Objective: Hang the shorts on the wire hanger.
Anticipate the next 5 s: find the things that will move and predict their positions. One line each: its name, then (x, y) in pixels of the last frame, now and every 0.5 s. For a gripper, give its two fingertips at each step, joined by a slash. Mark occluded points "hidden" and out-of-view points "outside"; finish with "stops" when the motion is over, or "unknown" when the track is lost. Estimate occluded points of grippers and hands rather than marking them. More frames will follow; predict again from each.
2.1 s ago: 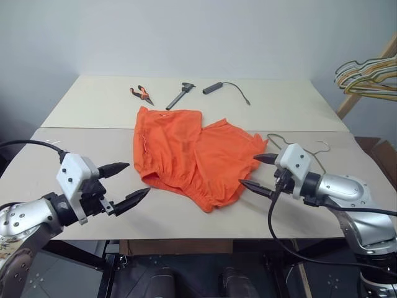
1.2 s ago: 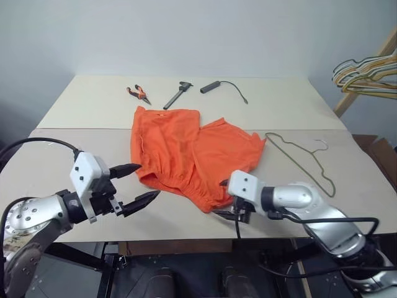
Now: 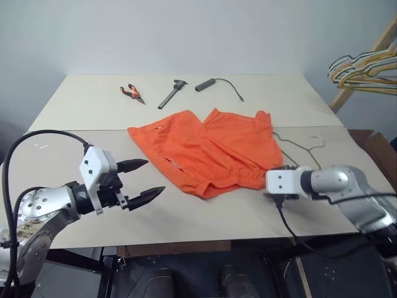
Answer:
orange shorts: (210, 151) (203, 151) (209, 154) (215, 159) (221, 162) (221, 159) (206, 158) (177, 180) (176, 173) (176, 80) (183, 53)
olive wire hanger: (300, 156) (295, 154) (294, 153) (291, 153) (288, 152) (281, 153) (272, 151) (270, 151) (273, 152) (274, 150) (266, 149)
left gripper: (149, 161)/(166, 187) (150, 162)/(166, 188) (150, 165)/(159, 192) (150, 170)/(151, 197) (151, 172)/(148, 194) (156, 163)/(156, 166) (135, 165)/(134, 168) (115, 235)/(114, 239) (122, 210)/(121, 214) (124, 26)/(124, 30) (127, 39)/(127, 43)
right gripper: (261, 181)/(261, 185) (202, 181)/(195, 196) (211, 185)/(208, 195) (232, 187)/(230, 195) (248, 188)/(249, 194) (247, 184)/(248, 190) (234, 176)/(235, 182) (222, 174)/(225, 176) (229, 163)/(231, 165) (227, 55)/(227, 59) (236, 51)/(236, 55)

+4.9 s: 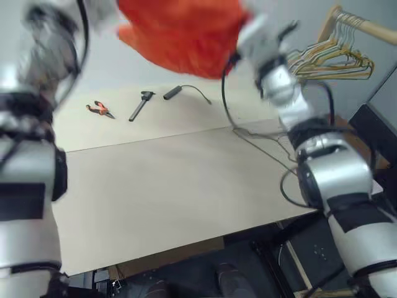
orange shorts: (183, 28) (185, 151) (161, 183) (165, 195) (173, 205) (171, 205) (169, 206) (167, 206) (167, 206) (158, 211) (156, 212)
olive wire hanger: (270, 150) (252, 145) (256, 148) (263, 148) (271, 149) (272, 146) (273, 144) (273, 143) (234, 112) (214, 120) (210, 114)
left gripper: (127, 4)/(127, 8) (130, 178)/(130, 182) (131, 240)/(130, 243) (130, 256)/(125, 265) (129, 229)/(110, 261) (146, 192)/(138, 225) (163, 155)/(167, 188) (173, 135)/(183, 168) (167, 89)/(184, 113) (179, 128)/(188, 150) (178, 136)/(183, 148)
right gripper: (239, 23)/(238, 27) (227, 163)/(228, 167) (213, 173)/(215, 176) (221, 191)/(224, 197) (239, 198)/(244, 220) (255, 183)/(259, 199) (271, 168)/(273, 178) (281, 161)/(282, 165) (277, 135)/(277, 138) (267, 124)/(267, 127) (263, 126)/(261, 137)

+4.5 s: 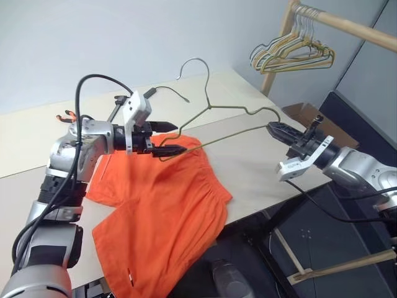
orange shorts: (158, 211) (156, 212) (154, 212) (159, 211) (174, 206) (174, 206) (179, 205) (185, 204) (192, 203) (197, 202) (197, 202)
olive wire hanger: (214, 120) (210, 114) (207, 107) (200, 134) (194, 137) (195, 144) (244, 157) (279, 168) (292, 177) (300, 186) (304, 189)
left gripper: (179, 128)/(188, 150) (178, 136)/(183, 148) (178, 144)/(178, 147) (166, 155)/(166, 158) (159, 159)/(159, 162) (159, 160)/(161, 167) (146, 137)/(157, 163) (150, 153)/(158, 185) (154, 168)/(159, 204) (154, 174)/(158, 210) (153, 175)/(157, 211)
right gripper: (267, 124)/(267, 127) (263, 126)/(261, 137) (259, 129)/(256, 147) (253, 123)/(249, 154) (228, 140)/(228, 160) (228, 153)/(227, 160) (267, 187)/(267, 190) (288, 203)/(288, 205) (294, 212)/(295, 214) (305, 224)/(306, 227) (310, 228)/(311, 230)

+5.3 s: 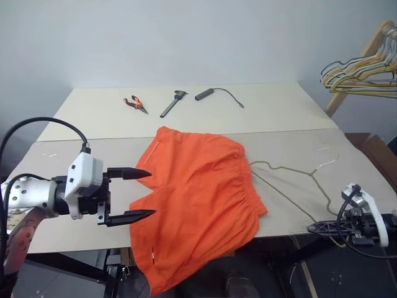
orange shorts: (195, 201) (190, 200) (181, 201) (179, 202) (175, 202) (170, 202) (166, 202) (168, 202) (168, 196) (165, 193) (156, 200)
olive wire hanger: (300, 188) (287, 192) (264, 192) (256, 186) (245, 180) (236, 178) (231, 175) (230, 167) (215, 145) (193, 133) (187, 139)
left gripper: (152, 174)/(156, 211) (151, 174)/(155, 210) (150, 174)/(153, 211) (150, 176)/(152, 212) (149, 176)/(152, 213) (149, 176)/(151, 212) (148, 176)/(150, 213) (148, 176)/(150, 212) (143, 159)/(145, 196) (136, 132)/(140, 169) (143, 132)/(147, 169)
right gripper: (307, 227)/(308, 230) (294, 233)/(295, 236) (272, 231)/(273, 233) (265, 224)/(265, 227) (254, 217)/(255, 219) (246, 214)/(246, 216) (241, 209)/(241, 212) (237, 198)/(238, 201) (231, 177)/(231, 179) (223, 161)/(223, 163) (221, 167)/(221, 169)

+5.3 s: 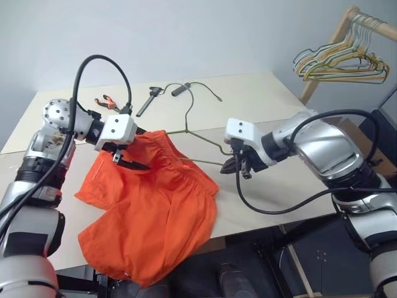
orange shorts: (150, 205) (148, 206) (148, 207) (148, 207) (146, 205) (151, 203) (170, 202) (179, 203) (182, 203) (180, 203) (178, 204)
olive wire hanger: (183, 142) (182, 143) (181, 143) (180, 138) (180, 130) (176, 134) (170, 150) (176, 163) (181, 169) (186, 167) (186, 167)
left gripper: (148, 132)/(151, 168) (150, 139)/(154, 161) (151, 148)/(154, 159) (151, 152)/(154, 155) (150, 147)/(153, 151) (146, 150)/(149, 154) (138, 162)/(141, 165) (138, 169)/(141, 173) (142, 173)/(145, 176) (151, 171)/(153, 174) (152, 170)/(154, 173)
right gripper: (220, 170)/(220, 173) (239, 161)/(234, 169) (262, 148)/(252, 162) (279, 157)/(263, 172) (226, 191)/(215, 201) (206, 194)/(205, 197) (232, 180)/(232, 183) (243, 174)/(243, 177) (249, 166)/(248, 173) (244, 148)/(236, 174) (200, 145)/(193, 166)

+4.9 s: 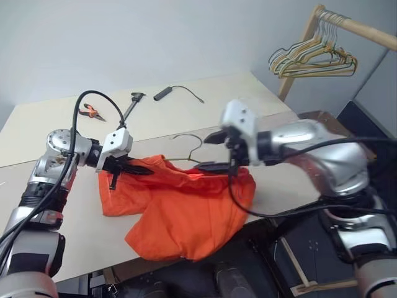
orange shorts: (178, 204) (180, 202) (181, 201) (182, 201) (181, 199) (177, 198) (177, 197) (182, 196) (188, 196) (198, 196) (194, 195)
olive wire hanger: (186, 168) (187, 164) (193, 163) (197, 161) (203, 167) (202, 172) (203, 172) (209, 168) (212, 161) (217, 157) (212, 153)
left gripper: (152, 170)/(154, 173) (152, 169)/(154, 171) (148, 151)/(151, 171) (141, 152)/(145, 173) (133, 155)/(136, 159) (127, 149)/(130, 154) (126, 148)/(129, 153) (126, 151)/(130, 157) (136, 147)/(136, 168) (150, 129)/(150, 162) (178, 145)/(178, 172)
right gripper: (203, 141)/(194, 166) (189, 159)/(189, 162) (197, 157)/(197, 160) (203, 156)/(203, 159) (211, 162)/(211, 165) (212, 166)/(212, 169) (212, 166)/(212, 169) (216, 162)/(216, 165) (220, 156)/(220, 158) (220, 151)/(220, 154) (216, 148)/(216, 150)

